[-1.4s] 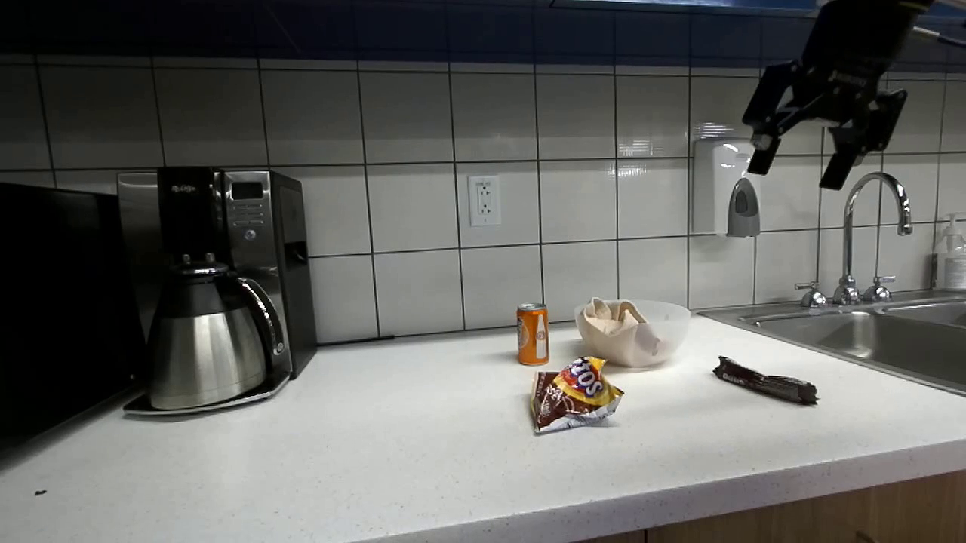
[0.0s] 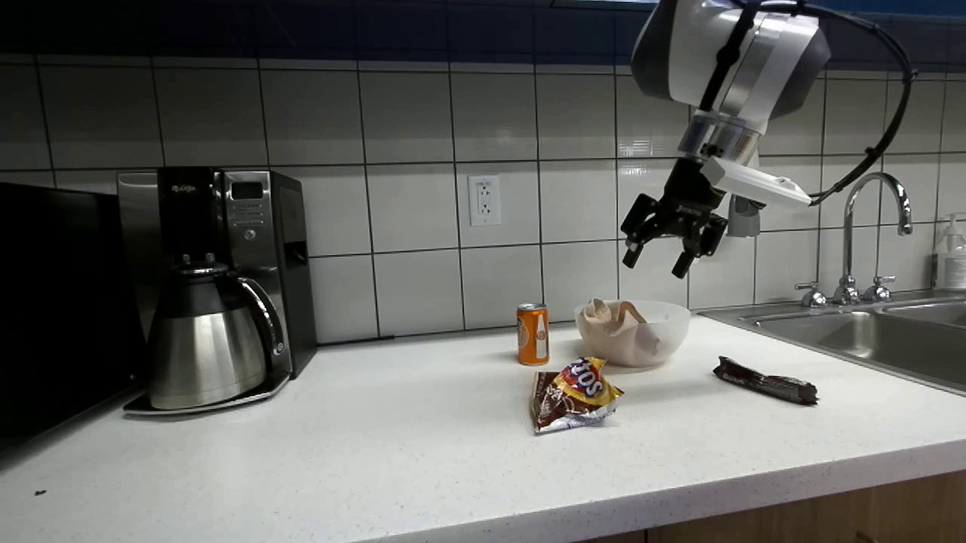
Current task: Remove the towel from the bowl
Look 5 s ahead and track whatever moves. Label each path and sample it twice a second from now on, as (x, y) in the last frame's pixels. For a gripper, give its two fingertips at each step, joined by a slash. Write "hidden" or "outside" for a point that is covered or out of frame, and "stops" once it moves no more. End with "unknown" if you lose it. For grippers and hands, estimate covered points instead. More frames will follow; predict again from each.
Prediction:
beige towel: (623, 332) (623, 332) (623, 332) (623, 332) (623, 333) (623, 335) (625, 333) (627, 325) (631, 303) (643, 279) (663, 252)
gripper: (676, 276)/(631, 268) (656, 296)/(617, 291) (648, 307)/(612, 305) (634, 318)/(600, 317) (633, 331)/(599, 331) (632, 339)/(608, 340) (623, 340)/(618, 341) (636, 320)/(633, 321) (637, 276)/(634, 276) (648, 253)/(644, 253) (665, 217)/(662, 217)

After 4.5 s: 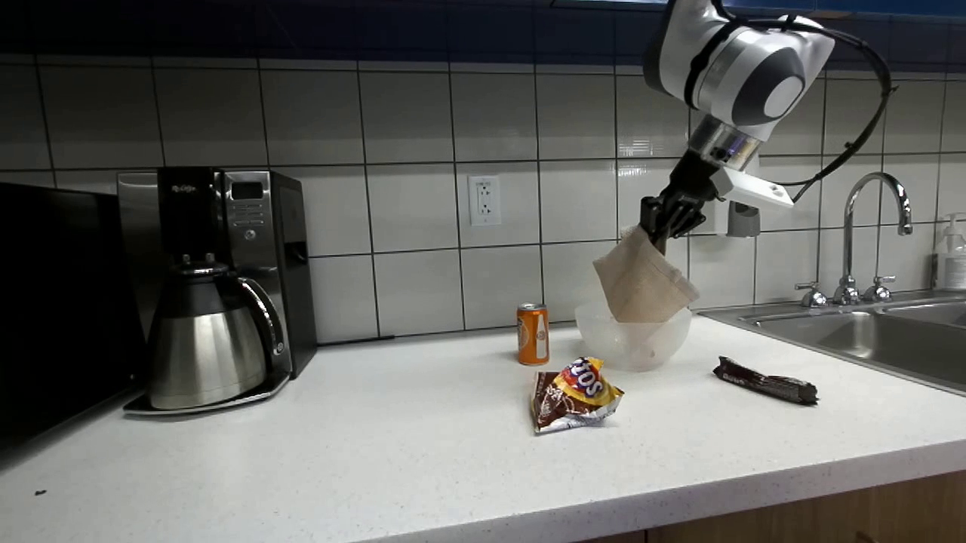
beige towel: (642, 281) (662, 254) (692, 242) (711, 245) (711, 273) (718, 325) (724, 377) (729, 408) (732, 412) (741, 405) (745, 404)
gripper: (646, 254)/(643, 254) (664, 220)/(661, 219) (692, 202)/(688, 201) (714, 203)/(710, 202) (705, 229)/(700, 228) (712, 279)/(708, 278) (726, 324)/(721, 323) (753, 380)/(749, 380) (769, 390)/(747, 392) (792, 344)/(745, 351) (835, 275)/(786, 278)

